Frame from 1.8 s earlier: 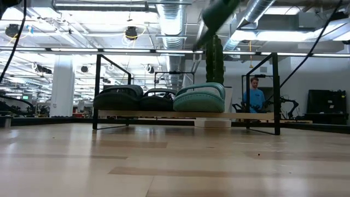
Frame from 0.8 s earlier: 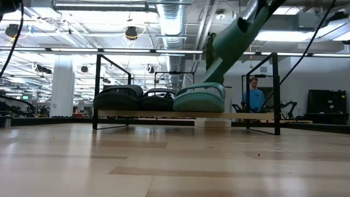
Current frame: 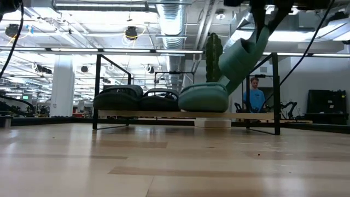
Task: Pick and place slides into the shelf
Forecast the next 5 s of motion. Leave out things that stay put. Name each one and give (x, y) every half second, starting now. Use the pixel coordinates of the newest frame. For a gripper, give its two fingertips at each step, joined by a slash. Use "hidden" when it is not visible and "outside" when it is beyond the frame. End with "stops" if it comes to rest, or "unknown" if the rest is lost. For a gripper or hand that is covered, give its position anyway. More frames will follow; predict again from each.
green slide sandal: (242, 63) (242, 66) (241, 68) (241, 70) (241, 72) (236, 75) (234, 78) (236, 80) (238, 85) (242, 94) (244, 99)
green slide sandal: (203, 99) (203, 99) (203, 99) (203, 99) (203, 99) (200, 99) (197, 99) (194, 99) stops
wooden shelf with black frame: (186, 101) (185, 101) (185, 101) (185, 101) (185, 101) (184, 101) (182, 101) (180, 102) stops
robot's right gripper: (258, 46)/(261, 46) (261, 57)/(268, 58) (241, 55)/(264, 58) (237, 59)/(265, 61) (237, 83)/(267, 83) (236, 73)/(265, 74) (221, 76)/(249, 77) (222, 73)/(252, 75) (221, 69)/(250, 71) (241, 68)/(271, 66) (239, 51)/(266, 52)

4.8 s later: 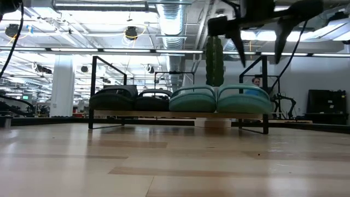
robot's left gripper: outside outside outside outside (50, 18)/(49, 13) (49, 48)/(47, 44) (45, 53)/(43, 49) stops
robot's right gripper: (244, 68)/(274, 65) outside (271, 2)/(272, 3) (285, 47)/(285, 48) (285, 68)/(285, 68) (294, 92)/(295, 92) stops

